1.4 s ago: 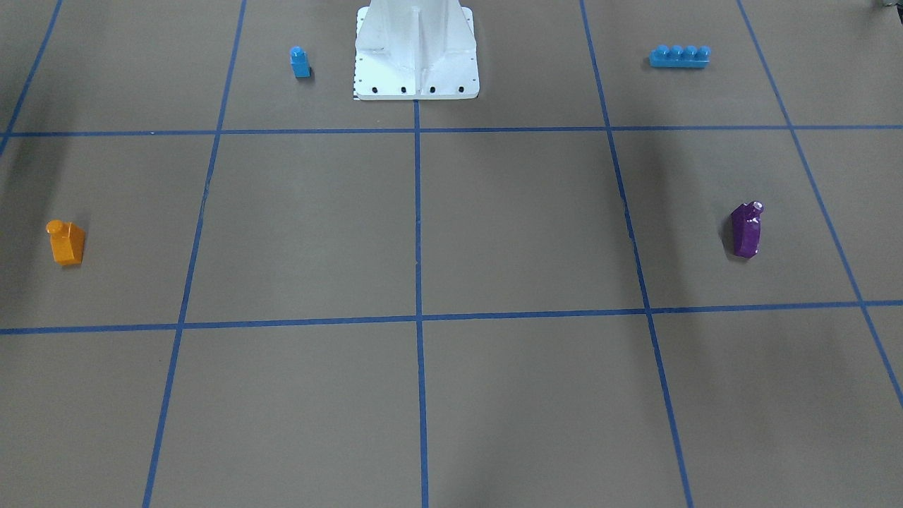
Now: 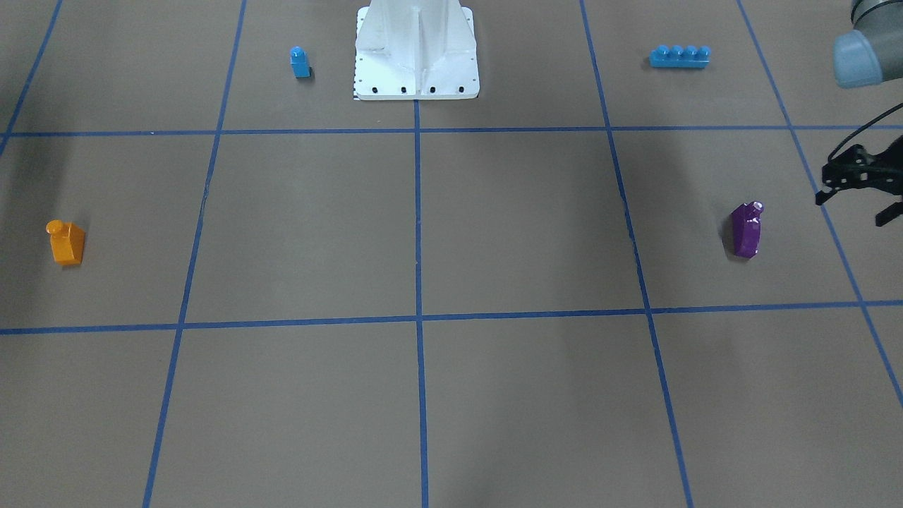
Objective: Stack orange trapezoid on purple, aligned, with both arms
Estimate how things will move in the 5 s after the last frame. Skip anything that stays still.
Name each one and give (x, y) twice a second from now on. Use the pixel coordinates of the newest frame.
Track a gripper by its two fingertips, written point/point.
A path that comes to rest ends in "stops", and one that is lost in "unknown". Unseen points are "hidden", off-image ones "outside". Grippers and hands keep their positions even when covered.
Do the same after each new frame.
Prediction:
purple trapezoid block: (746, 230) (746, 230) (746, 230) (746, 230) (739, 228) (686, 230) (583, 237) (479, 244) (437, 251) (432, 258) (427, 265)
robot's left gripper: (874, 222)/(819, 202) (791, 214)/(743, 201) (777, 223)/(730, 213) (768, 231)/(722, 220) (753, 230)/(726, 223) (726, 215)/(709, 210) (645, 213)/(625, 210) (485, 225)/(465, 223) (433, 252)/(414, 250) (435, 258)/(415, 257) (445, 260)/(396, 255)

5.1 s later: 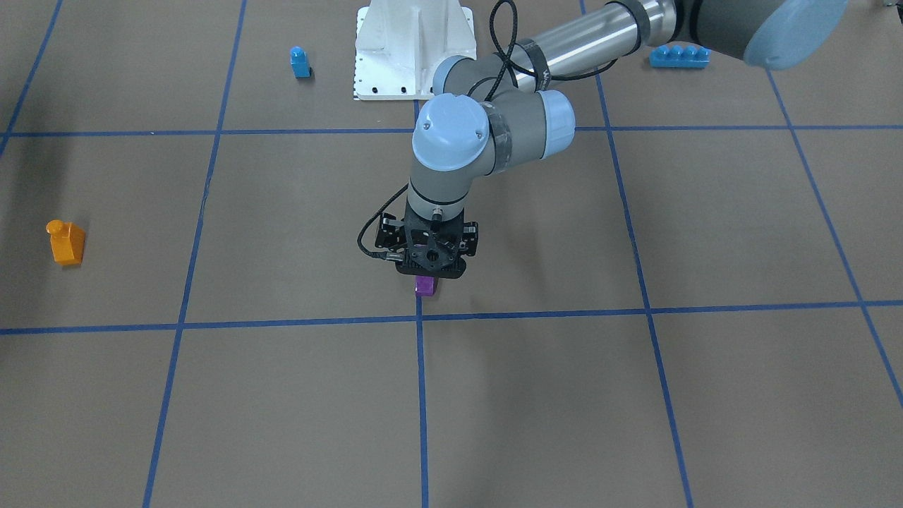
orange trapezoid block: (65, 243) (65, 243) (65, 243) (65, 243) (65, 243) (84, 244) (125, 247) (182, 250) (306, 250) (431, 250) (432, 254)
robot's left gripper: (448, 263)/(396, 257) (472, 268)/(413, 264) (569, 238)/(505, 232) (613, 234)/(548, 226) (642, 237)/(576, 229) (646, 237)/(580, 229) (700, 247)/(632, 237) (828, 256)/(755, 240) outside/(836, 229) outside/(858, 229) outside/(850, 227)
robot's right gripper: outside outside (72, 227)/(19, 231) (90, 238)/(39, 241) (94, 239)/(52, 242) (84, 239)/(65, 240) (93, 240)/(74, 241) (213, 243)/(192, 241) (378, 242)/(357, 239) (457, 245)/(437, 241) (453, 250)/(434, 247)

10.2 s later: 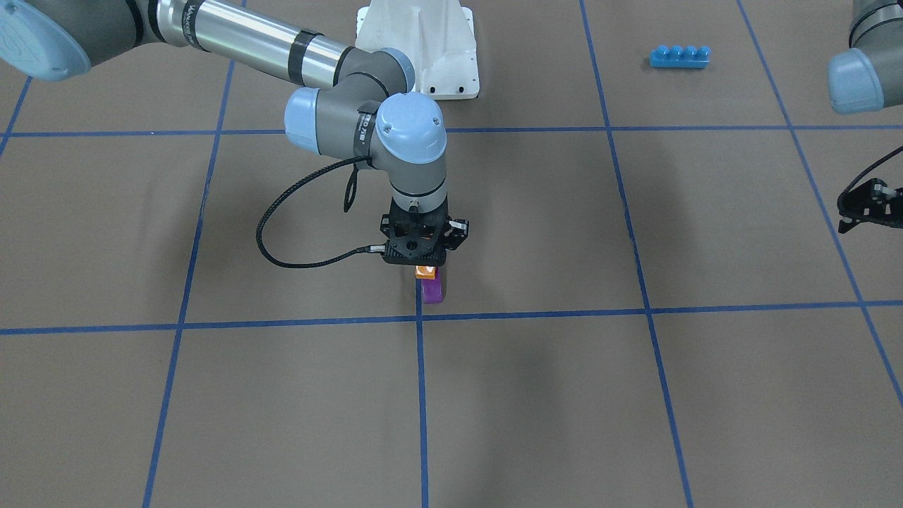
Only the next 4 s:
robot's left gripper: outside/(843, 229) outside/(843, 229) outside/(845, 231) outside/(899, 229) outside outside stops
robot's right gripper: (442, 260)/(421, 258) (457, 259)/(407, 255) (413, 265)/(354, 259) (166, 277)/(98, 281) outside outside outside outside outside

